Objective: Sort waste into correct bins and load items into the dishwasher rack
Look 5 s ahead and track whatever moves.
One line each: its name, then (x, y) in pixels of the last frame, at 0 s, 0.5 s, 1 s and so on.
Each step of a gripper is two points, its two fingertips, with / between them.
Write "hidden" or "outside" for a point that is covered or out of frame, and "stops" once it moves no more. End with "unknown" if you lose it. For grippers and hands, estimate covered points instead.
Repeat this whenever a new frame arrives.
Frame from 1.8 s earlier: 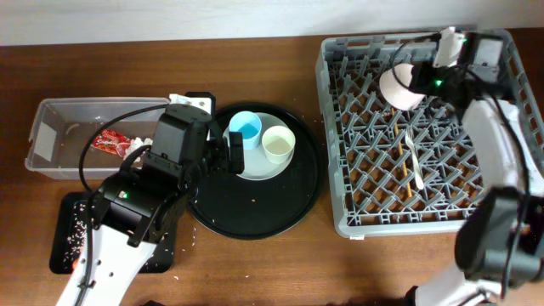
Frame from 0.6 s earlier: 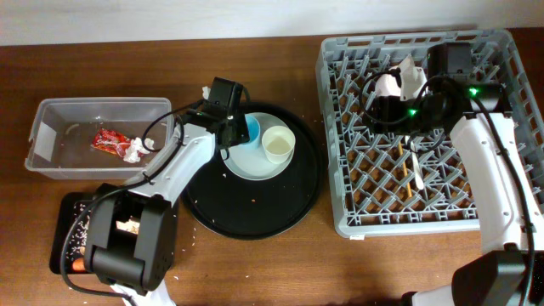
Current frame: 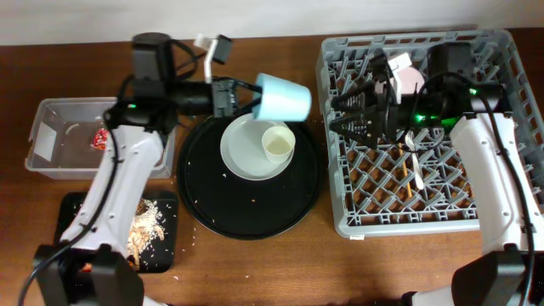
light blue cup: (281, 99) (307, 96) (333, 93) (361, 100) (366, 140) (360, 159) stops
cream cup: (278, 144) (278, 144) (278, 144) (278, 144) (278, 144) (278, 144) (273, 138) (264, 128) (283, 122) stops
robot's left gripper: (263, 93)/(263, 93) (290, 103)/(290, 103) (282, 114)/(288, 115) (227, 110)/(242, 107) (214, 126)/(231, 121) (212, 126)/(233, 121) (254, 143)/(274, 142) (255, 136)/(255, 136) (285, 116)/(285, 116) (286, 111)/(286, 111) (277, 122)/(280, 124)
robot's right gripper: (332, 125)/(333, 104) (311, 125)/(309, 109) (313, 116)/(311, 100) (384, 95)/(405, 93) (366, 147)/(387, 144) (348, 160)/(386, 155) (355, 137)/(399, 132) (349, 143)/(391, 135) (299, 126)/(307, 102) (293, 134)/(297, 118) (296, 126)/(301, 112)

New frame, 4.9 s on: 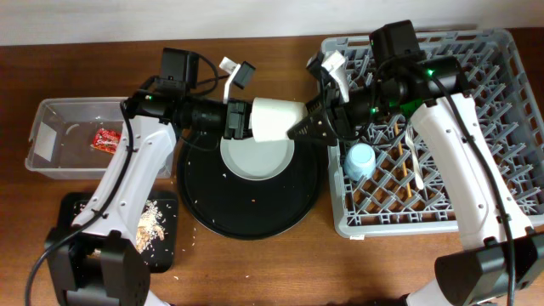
cream cup: (279, 120) (307, 121) (334, 122) (351, 120) stops
pale grey plate: (258, 146) (258, 146) (258, 146) (258, 146) (258, 146) (258, 145) (259, 129) (273, 112) (283, 116) (347, 101) (409, 102)
robot's left gripper: (281, 123)/(282, 124) (223, 122)/(237, 122) (214, 125)/(230, 125) (212, 126)/(231, 125) (211, 134)/(234, 133) (221, 155)/(233, 154) (219, 123)/(219, 123) (232, 114)/(232, 114) (241, 117)/(241, 117) (228, 117)/(262, 112) (224, 114)/(261, 109)
robot's right gripper: (291, 131)/(295, 117) (352, 98)/(369, 93) (352, 114)/(371, 109) (347, 122)/(384, 113) (353, 107)/(397, 99) (351, 110)/(394, 102) (350, 110)/(393, 102) (313, 111)/(339, 106) (321, 106)/(327, 105) (344, 98)/(344, 98) (541, 74)/(541, 74)

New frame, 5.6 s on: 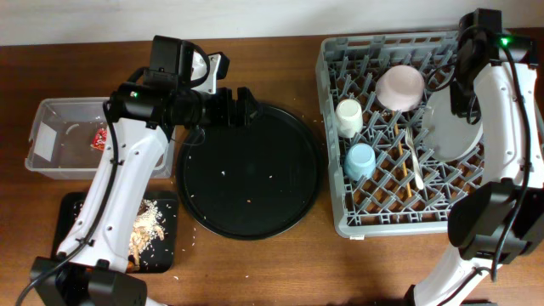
robot's left gripper: (224, 114)/(261, 109) (224, 114)/(261, 109) (224, 114)/(261, 109) (224, 114)/(261, 109) (223, 113)/(261, 108) (223, 113)/(261, 108) (210, 105)/(252, 105) (144, 185)/(191, 191) (164, 190)/(209, 200) stops
robot's right gripper: (485, 110)/(487, 110) (444, 74)/(498, 73) (419, 63)/(468, 64) (480, 172)/outside (389, 176)/(437, 171) (386, 184)/(430, 184) stops

